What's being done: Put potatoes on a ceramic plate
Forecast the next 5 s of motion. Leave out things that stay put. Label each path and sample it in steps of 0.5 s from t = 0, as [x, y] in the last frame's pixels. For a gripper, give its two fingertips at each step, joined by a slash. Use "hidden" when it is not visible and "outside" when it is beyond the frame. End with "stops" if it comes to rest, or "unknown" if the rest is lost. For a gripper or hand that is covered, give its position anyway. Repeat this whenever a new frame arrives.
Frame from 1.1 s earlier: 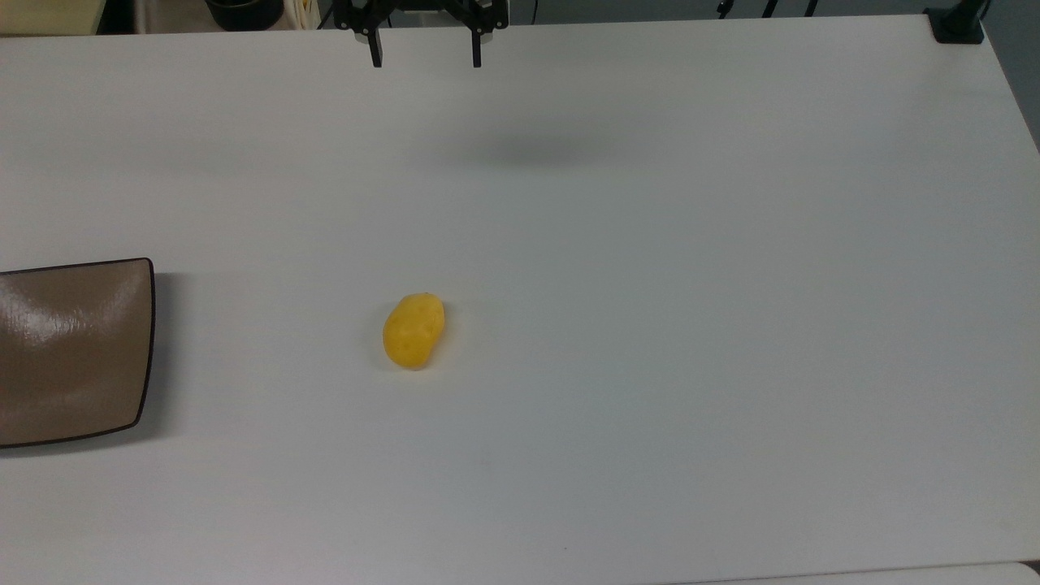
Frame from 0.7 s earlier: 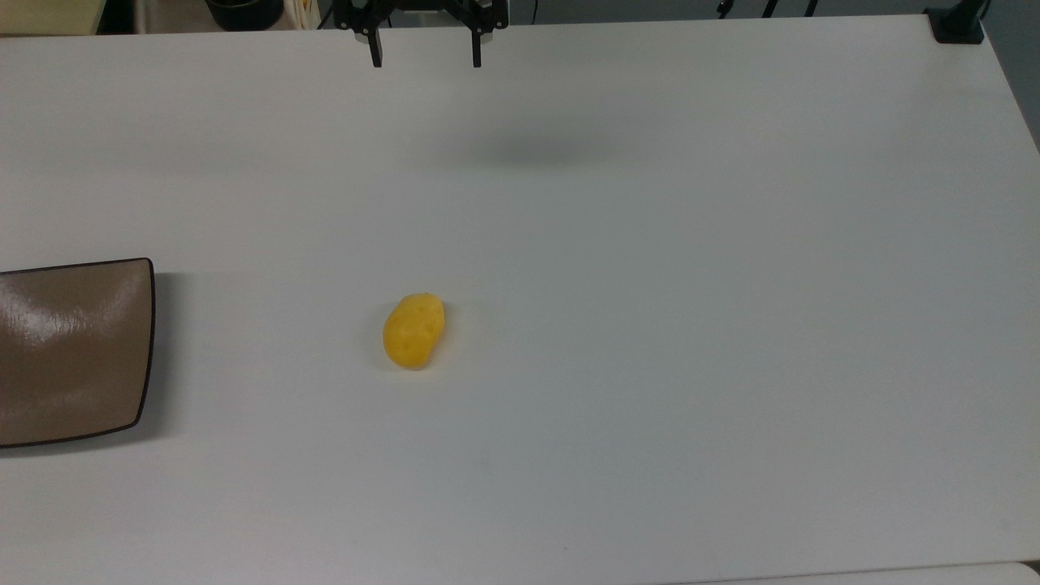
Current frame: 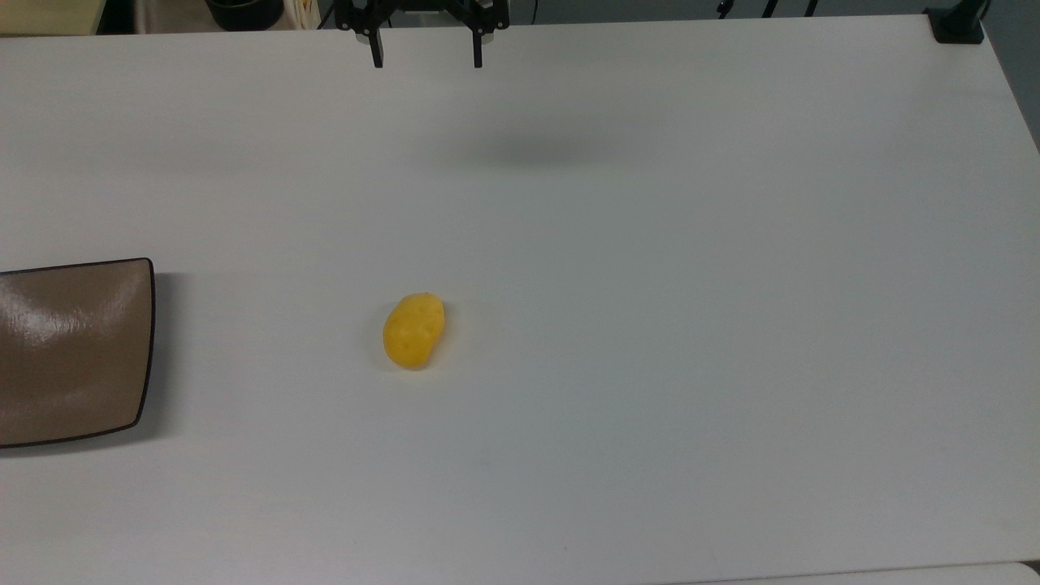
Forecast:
yellow potato: [414, 332] [414, 332] [414, 332] [414, 332] [414, 332] [414, 332] [414, 332] [414, 332] [413, 331] [407, 327] [346, 280]
gripper: [384, 62]/[474, 62] [400, 72]/[489, 69] [376, 113]/[465, 125] [369, 165]/[447, 193] [369, 256]/[439, 287] [371, 298]/[437, 329] [370, 313]/[434, 344] [376, 317]/[439, 347] [391, 326]/[434, 345] [388, 325]/[431, 344] [328, 276]/[378, 294]

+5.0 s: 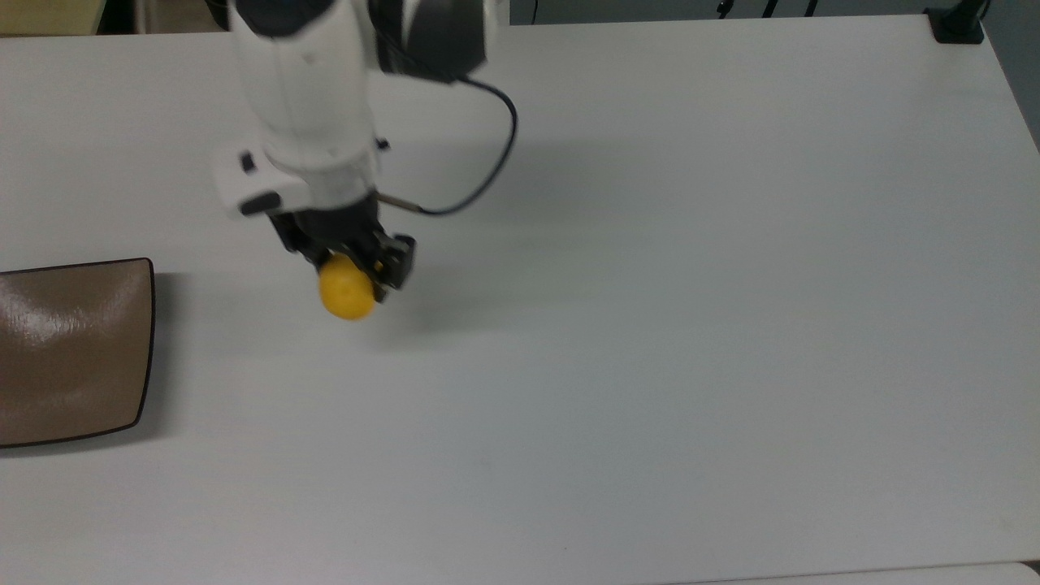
yellow potato: [349, 283] [248, 202] [181, 174] [93, 213] [40, 274] [35, 313] [40, 336] [46, 357] [65, 353] stops
gripper: [332, 279]/[382, 297] [224, 201]/[282, 208] [156, 184]/[216, 176] [69, 225]/[133, 221] [2, 287]/[69, 291] [4, 321]/[67, 327] [7, 336]/[79, 344] outside/[84, 341] [22, 258]/[120, 267] [152, 51]/[248, 49] outside

